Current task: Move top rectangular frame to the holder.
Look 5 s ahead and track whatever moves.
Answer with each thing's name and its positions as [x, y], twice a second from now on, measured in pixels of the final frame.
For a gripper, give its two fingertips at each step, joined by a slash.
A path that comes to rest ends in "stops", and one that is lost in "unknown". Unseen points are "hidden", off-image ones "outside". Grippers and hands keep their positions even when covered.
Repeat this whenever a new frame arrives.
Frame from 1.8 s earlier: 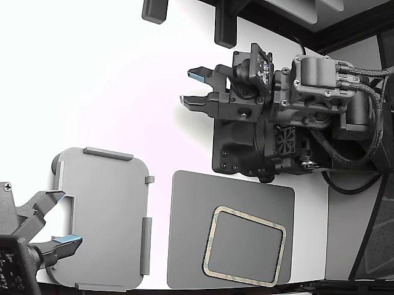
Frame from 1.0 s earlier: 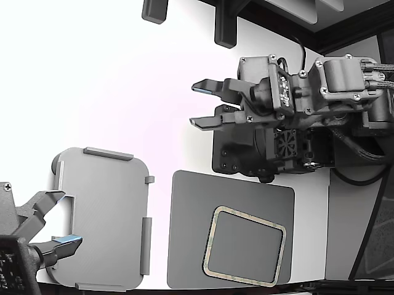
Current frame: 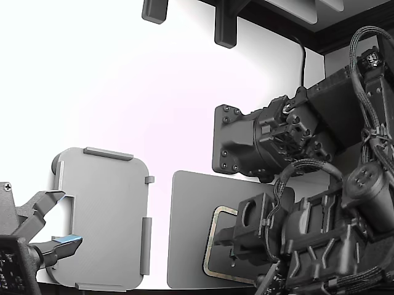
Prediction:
beige rectangular frame: [245, 247] [245, 247] [245, 247] [245, 247] [245, 247] [245, 247] [245, 250] [252, 257] [238, 268] [184, 258] [132, 242]
right gripper: [214, 240]/[232, 262] [209, 253]/[227, 265] [206, 253]/[223, 261] [204, 249]/[220, 256] [202, 248]/[215, 253] [204, 249]/[211, 252] [205, 250]/[210, 251] [212, 246]/[216, 248] [198, 235]/[202, 239] [163, 208]/[165, 212] [130, 180]/[131, 185]

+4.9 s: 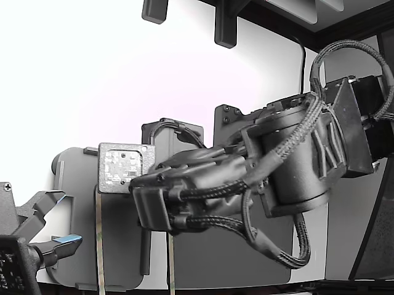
beige rectangular frame: [135, 245] [120, 233] [108, 223] [108, 221] [107, 220] [106, 220] [105, 220] stops
right gripper: [132, 183]/[133, 187] [121, 169]/[121, 173] [111, 157]/[111, 161] [111, 155]/[111, 160] [111, 155]/[110, 159] [110, 155]/[109, 159] [108, 155]/[108, 161] [104, 152]/[101, 163] [107, 124]/[96, 136] [158, 62]/[148, 91] [186, 65]/[179, 92]

